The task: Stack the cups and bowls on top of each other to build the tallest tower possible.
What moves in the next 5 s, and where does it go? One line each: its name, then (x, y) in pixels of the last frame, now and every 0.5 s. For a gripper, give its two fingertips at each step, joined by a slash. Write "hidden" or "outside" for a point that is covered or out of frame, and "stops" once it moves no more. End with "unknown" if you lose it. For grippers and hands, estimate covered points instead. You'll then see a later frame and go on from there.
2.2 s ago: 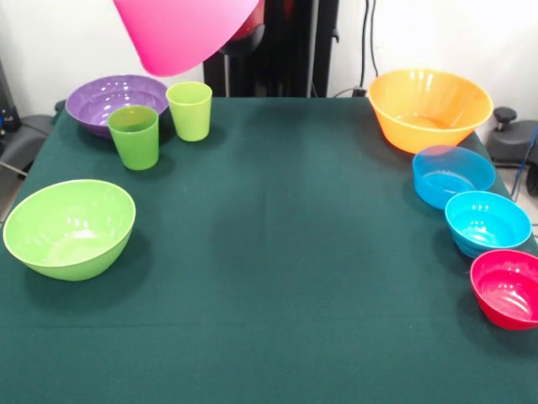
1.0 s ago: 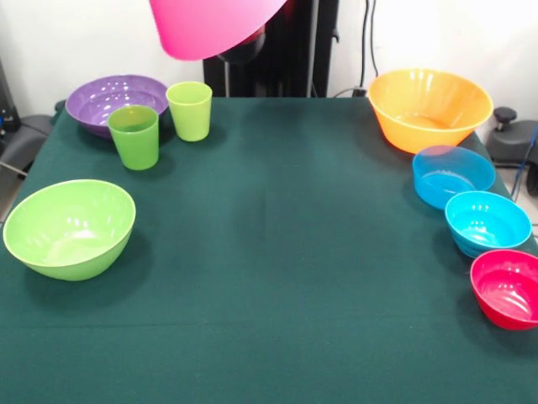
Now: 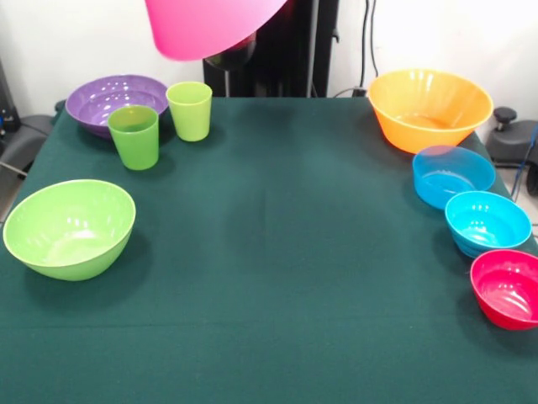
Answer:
large pink bowl: (216, 2) (207, 5) (198, 4) (203, 2) (207, 3) (221, 25) (214, 24) (224, 24) (227, 28) (223, 38) (234, 54)

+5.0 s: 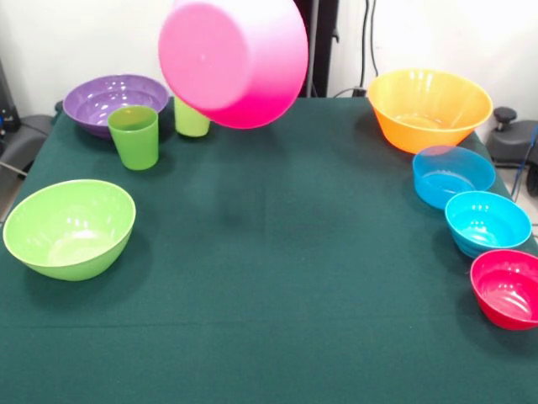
large pink bowl: (234, 54) (240, 56) (239, 52) (243, 56) (250, 67) (244, 73) (240, 73) (240, 74) (235, 77) (229, 79) (230, 78)
light green cup: (193, 106) (190, 112) (188, 112) (189, 112) (189, 112) (189, 112) (189, 113) (188, 113) (182, 113) (177, 113) (177, 114)
gripper: outside outside outside outside (235, 6)/outside (224, 11)/outside (221, 11)/outside (223, 11)/outside (215, 16)/outside (211, 18)/outside (211, 18)/outside

